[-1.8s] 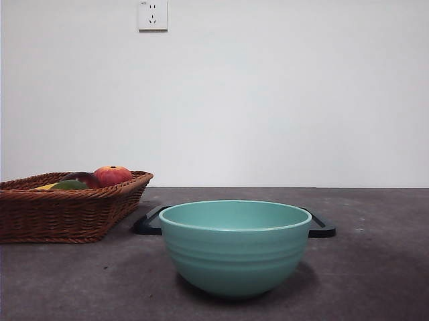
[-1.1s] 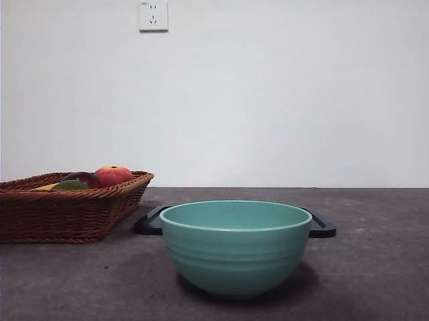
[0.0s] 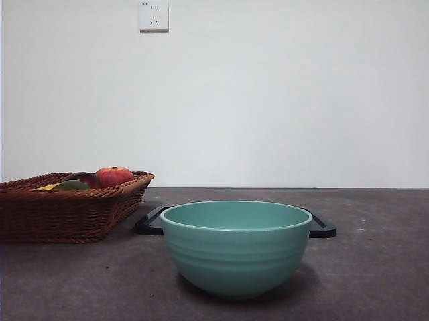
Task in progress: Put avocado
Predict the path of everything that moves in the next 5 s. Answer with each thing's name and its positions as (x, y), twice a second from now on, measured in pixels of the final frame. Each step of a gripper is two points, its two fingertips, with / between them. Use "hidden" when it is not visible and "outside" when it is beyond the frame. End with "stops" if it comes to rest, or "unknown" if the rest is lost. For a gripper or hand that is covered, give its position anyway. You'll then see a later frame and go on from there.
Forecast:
green avocado: (69, 196) (69, 196) (69, 196) (69, 196) (69, 196) (69, 196) (69, 196) (56, 194) (66, 120) (144, 60) (207, 134)
left gripper: outside outside outside outside (0, 107)/(60, 91) (13, 166)/(82, 152) (31, 212)/(97, 204) (32, 217)/(82, 211) (57, 147)/(97, 135) (142, 97)/(185, 71) (200, 172)/(249, 152)

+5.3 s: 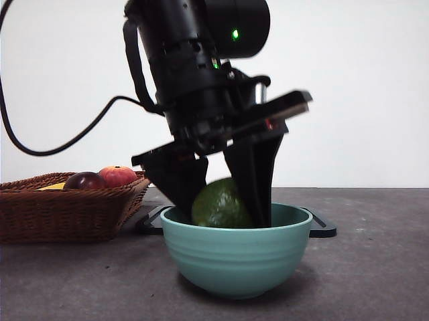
green avocado: (227, 213) (230, 228) (236, 238) (239, 239) (239, 239) (239, 239) (239, 239) (239, 239) (246, 239) (249, 206) (233, 180)
teal bowl: (236, 247) (235, 247) (234, 249) (234, 249) (234, 249) (234, 249) (234, 249) (234, 249) (237, 249) (240, 215) (233, 186)
left gripper: (214, 246)/(266, 240) (210, 258)/(271, 253) (215, 197)/(291, 181) (155, 31)/(225, 0) outside outside outside outside outside outside outside
right gripper: outside outside outside outside outside outside (341, 94)/(406, 130) (275, 200)/(345, 216) (286, 237)/(322, 240) (288, 203)/(294, 204) (270, 178)/(274, 179)

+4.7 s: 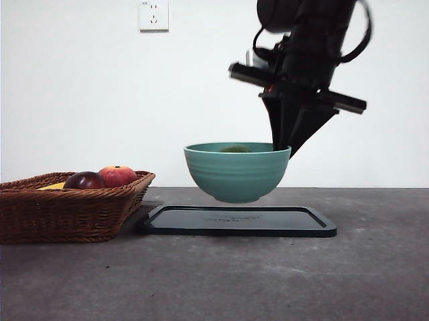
green avocado: (236, 165) (231, 193) (229, 194) stops
teal bowl: (237, 171) (230, 198) (228, 199) stops
right gripper: (280, 162)/(284, 163) (263, 189)/(267, 191) (286, 88)/(326, 90) (305, 9)/(371, 13) outside outside outside outside outside outside outside

